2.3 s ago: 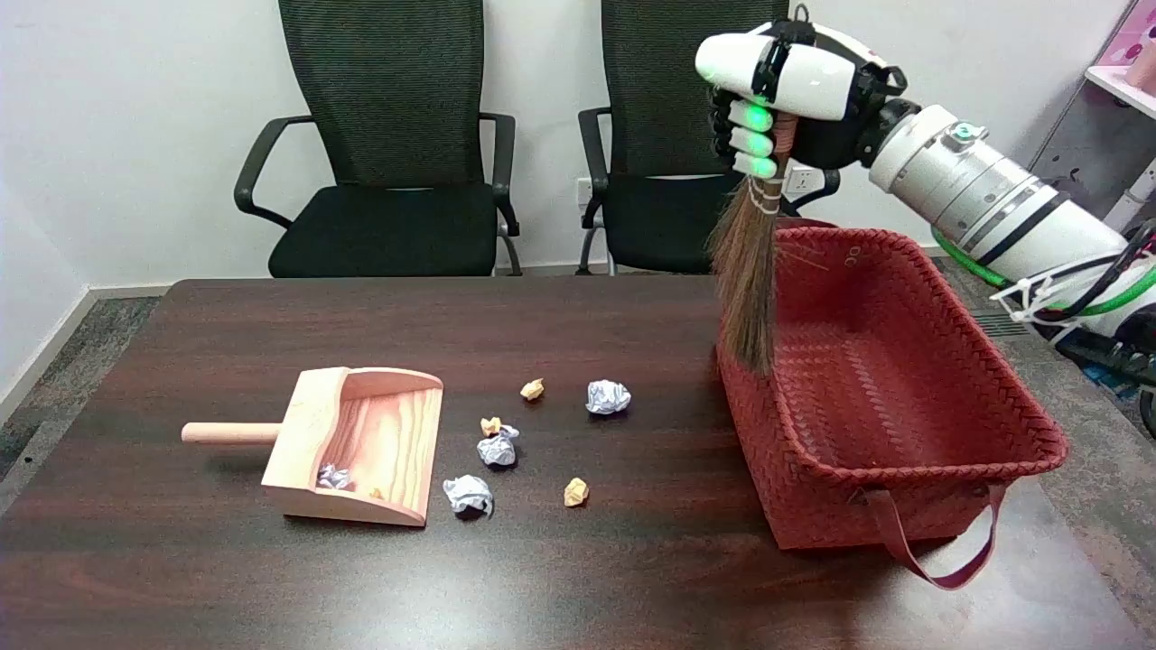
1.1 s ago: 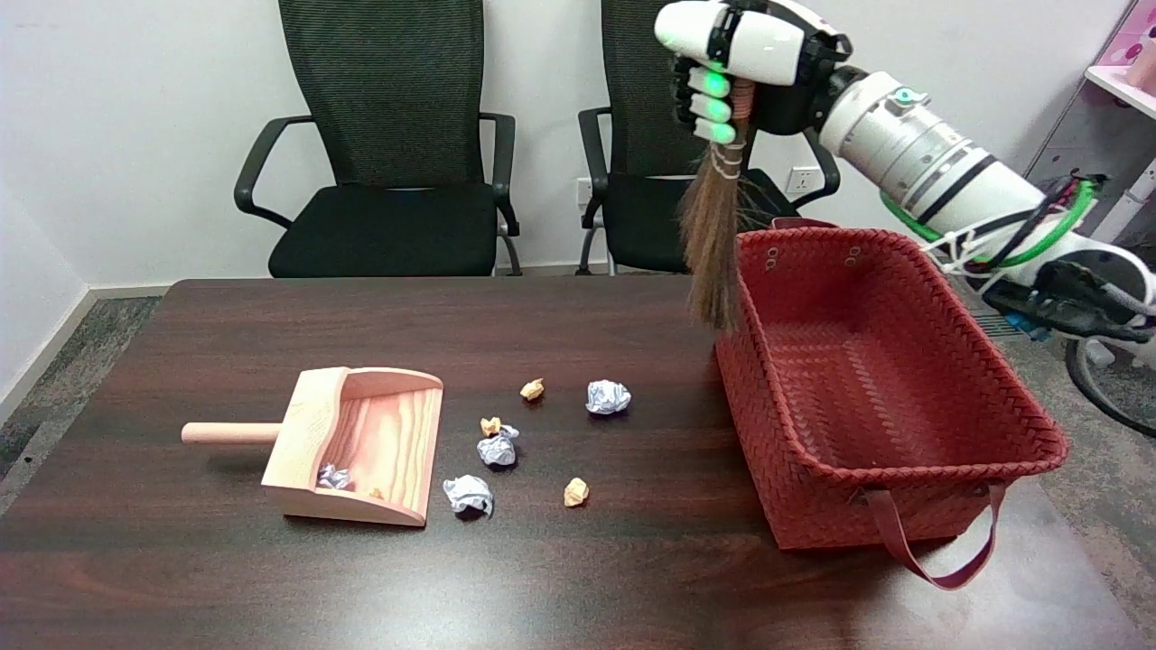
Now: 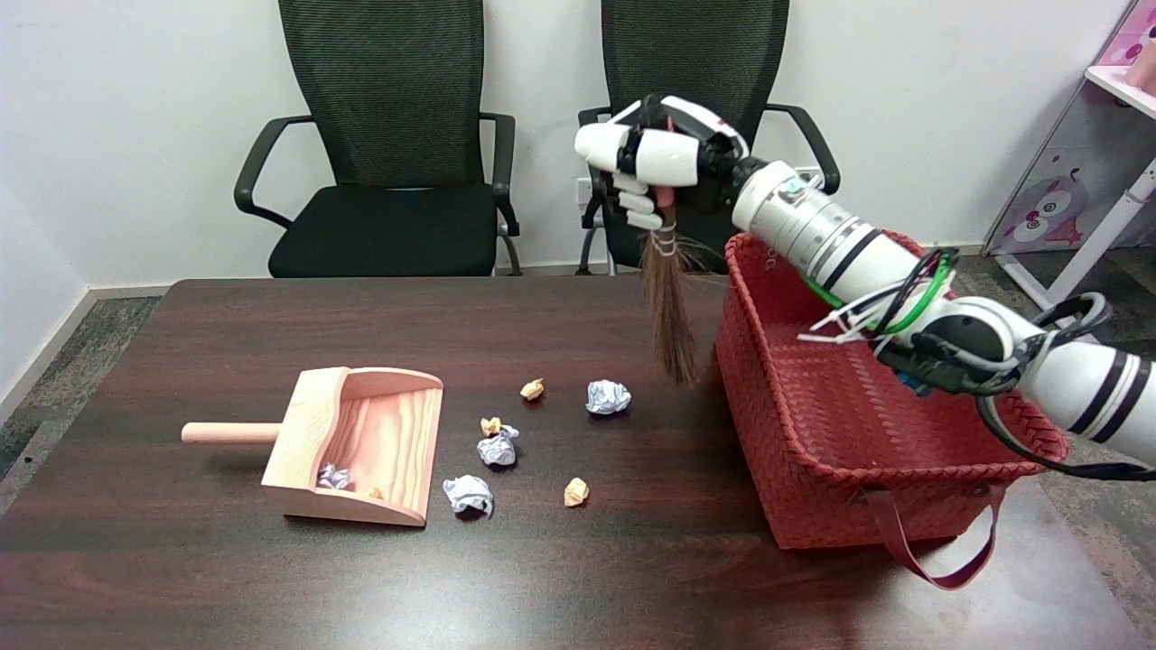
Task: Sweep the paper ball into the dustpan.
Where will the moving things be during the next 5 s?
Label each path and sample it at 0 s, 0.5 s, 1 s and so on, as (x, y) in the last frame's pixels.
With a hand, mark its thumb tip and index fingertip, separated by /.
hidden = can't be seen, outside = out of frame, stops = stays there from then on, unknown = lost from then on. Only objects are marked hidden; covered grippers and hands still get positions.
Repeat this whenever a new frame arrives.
brown straw hand broom: (668, 255) (652, 283) (648, 292) (647, 300) (638, 316) (629, 332) (605, 354) (553, 375) (494, 373) (469, 356) (490, 338)
crumpled white paper ball: (607, 397) (607, 397) (607, 397) (607, 397) (607, 397) (607, 397) (599, 401) (543, 427) (471, 460) stops
small yellow paper ball: (531, 388) (531, 388) (531, 388) (531, 388) (531, 388) (531, 388) (531, 388) (517, 398) (493, 413) stops
white five-fingered robot hand: (582, 143)/(639, 186) (558, 175)/(620, 218) (547, 190)/(610, 231) (540, 200)/(605, 238) (522, 234)/(588, 265) (504, 267)/(572, 291) (478, 286)/(544, 309) (435, 273)/(498, 305) (391, 238)/(453, 281) (378, 204)/(440, 255) (398, 191)/(462, 244)

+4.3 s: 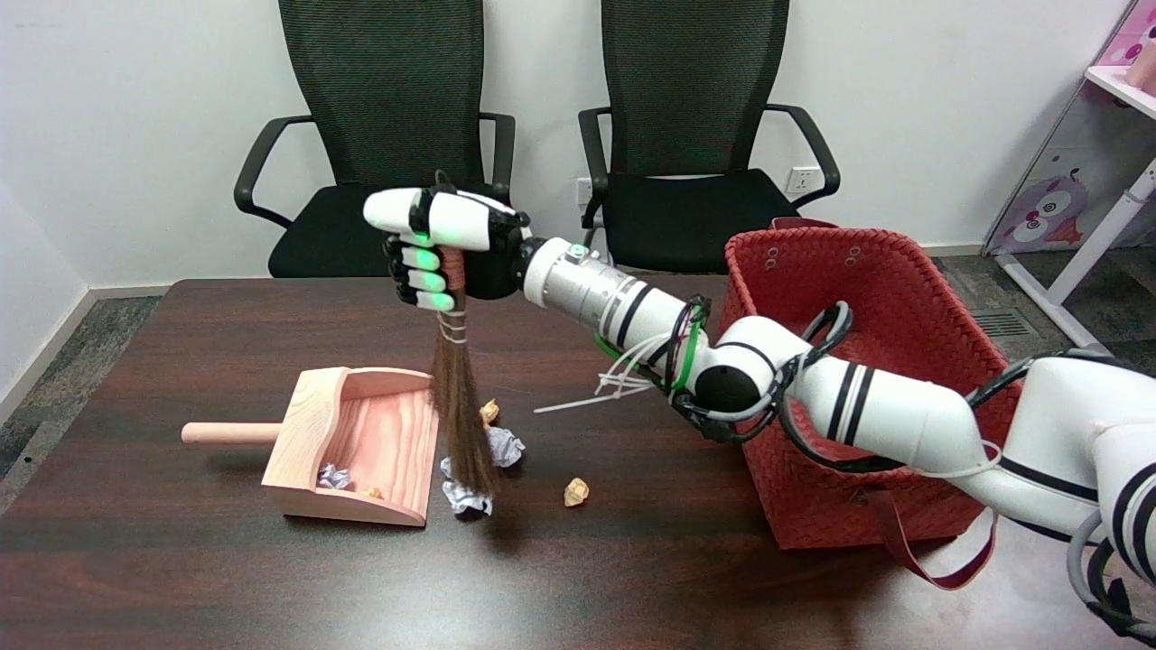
brown straw hand broom: (461, 363) (481, 345) (502, 327) (553, 348) (596, 373) (624, 401) (639, 417) (644, 417) (624, 417) (585, 421) (511, 422)
small yellow paper ball: (574, 491) (574, 491) (574, 491) (574, 491) (574, 491) (574, 491) (574, 491) (574, 491) (574, 491) (574, 491) (508, 500)
white five-fingered robot hand: (370, 209)/(432, 260) (390, 196)/(453, 248) (410, 182)/(475, 237) (470, 212)/(528, 268) (522, 242)/(572, 300) (543, 275)/(591, 333) (528, 312)/(581, 358) (510, 333)/(566, 365) (483, 338)/(541, 367) (446, 339)/(504, 367) (387, 325)/(446, 367)

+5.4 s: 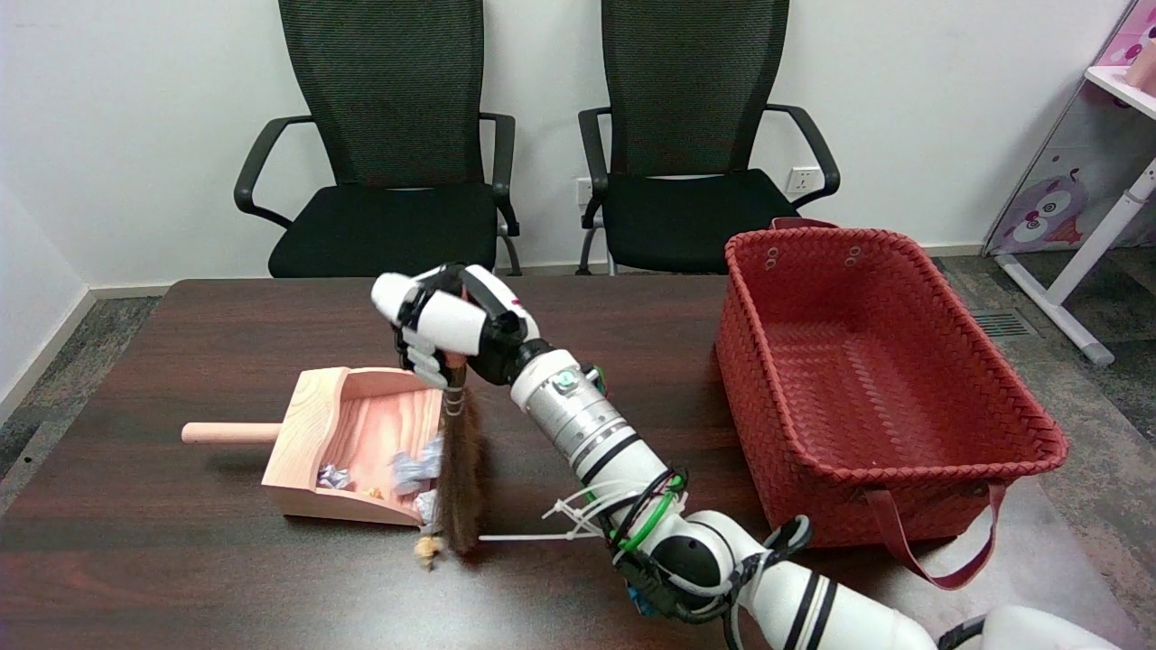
brown straw hand broom: (459, 435) (430, 383) (443, 329) (513, 304) (576, 308) (593, 327) (576, 362) (547, 390) (501, 407) (452, 422) (385, 401)
crumpled white paper ball: (410, 471) (374, 478) (376, 480) (376, 480) (376, 480) (376, 480) (376, 480) (376, 480) (376, 480) (376, 480) (349, 475)
crumpled white paper ball: (437, 455) (406, 460) (410, 460) (410, 460) (410, 460) (410, 460) (410, 460) (410, 460) (410, 460) (410, 460) (358, 424)
crumpled white paper ball: (435, 506) (430, 489) (461, 464) (461, 464) (461, 464) (461, 464) (461, 464) (460, 464) (459, 464) hidden (359, 473)
small yellow paper ball: (426, 549) (372, 565) stops
white five-fingered robot hand: (379, 291)/(428, 345) (439, 208)/(471, 256) (497, 146)/(522, 204) (535, 131)/(565, 191) (545, 160)/(583, 219) (512, 208)/(564, 262) (459, 280)/(521, 315) (413, 319)/(478, 346) (374, 309)/(437, 343) (332, 294)/(392, 338) (305, 242)/(354, 296)

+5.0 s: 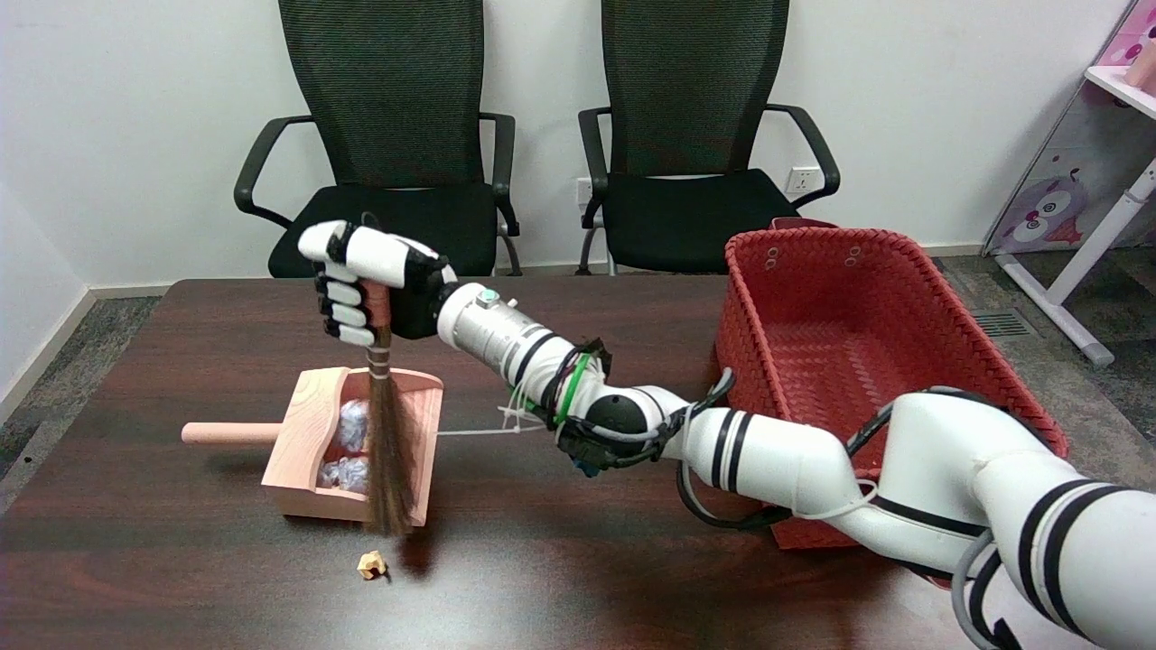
brown straw hand broom: (385, 401) (354, 358) (388, 292) (473, 255) (505, 287) (524, 336) (543, 386) (556, 427) (562, 444) (515, 444) (446, 455)
crumpled white paper ball: (359, 473) (376, 475) (459, 473) (459, 473) (459, 473) (459, 473) (459, 473) (459, 473) (459, 473) (459, 473) (430, 480)
white five-fingered robot hand: (305, 242)/(354, 296) (320, 177)/(363, 218) (392, 97)/(435, 152) (485, 72)/(521, 132) (486, 130)/(525, 188) (463, 209)/(508, 263) (440, 288)/(491, 337) (424, 344)/(481, 381) (430, 361)/(489, 395) (397, 339)/(457, 385) (352, 305)/(406, 359)

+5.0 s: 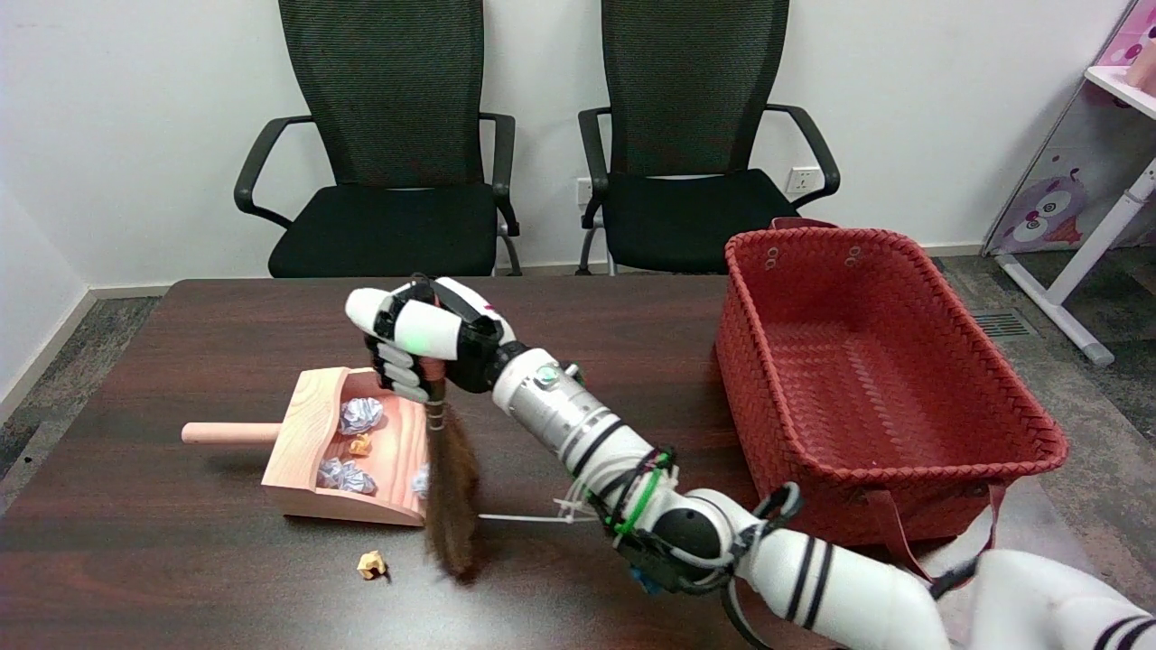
brown straw hand broom: (446, 455) (377, 415) (407, 329) (520, 241) (633, 202) (745, 163) (748, 165) (702, 196) (645, 237) (609, 261) (558, 291)
crumpled white paper ball: (430, 480) (381, 476) (397, 472) stops
small yellow paper ball: (372, 565) (372, 565) (372, 565) (391, 540) (439, 479) (487, 417) (501, 397) stops
white five-fingered robot hand: (352, 305)/(406, 359) (338, 233)/(385, 289) (390, 140)/(435, 191) (513, 64)/(555, 117) (644, 35)/(677, 78) (776, 6)/(799, 40) (775, 0)/(801, 38) (694, 28)/(731, 69) (572, 103)/(627, 154) (488, 175)/(555, 209) (421, 223)/(489, 250)

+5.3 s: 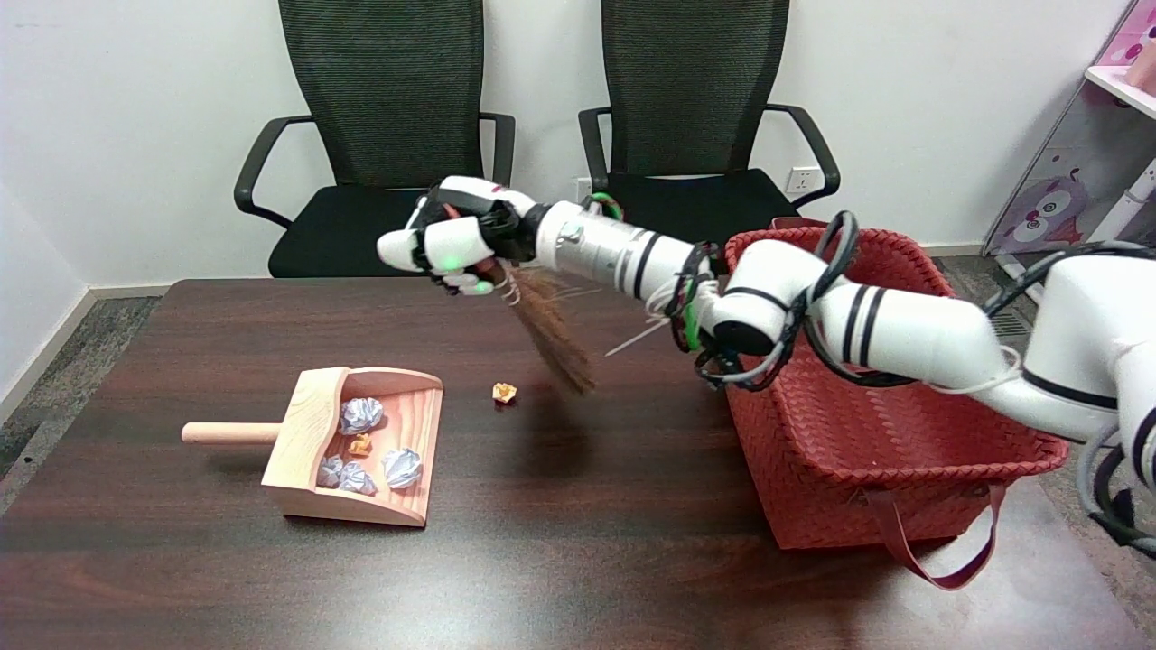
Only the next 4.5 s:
brown straw hand broom: (526, 311) (496, 349) (492, 359) (514, 349) (540, 357) (502, 379) (437, 387) (390, 335) (394, 286) (457, 257)
small yellow paper ball: (504, 392) hidden hidden (504, 392) (504, 392) (474, 406) (430, 428) hidden (374, 442) (374, 442)
white five-fingered robot hand: (383, 247)/(452, 273) (345, 289)/(415, 311) (337, 302)/(408, 321) (363, 293)/(432, 311) (399, 295)/(464, 316) (373, 283)/(438, 314) (328, 248)/(397, 292) (318, 161)/(385, 211) (356, 93)/(419, 150) (435, 69)/(490, 127)

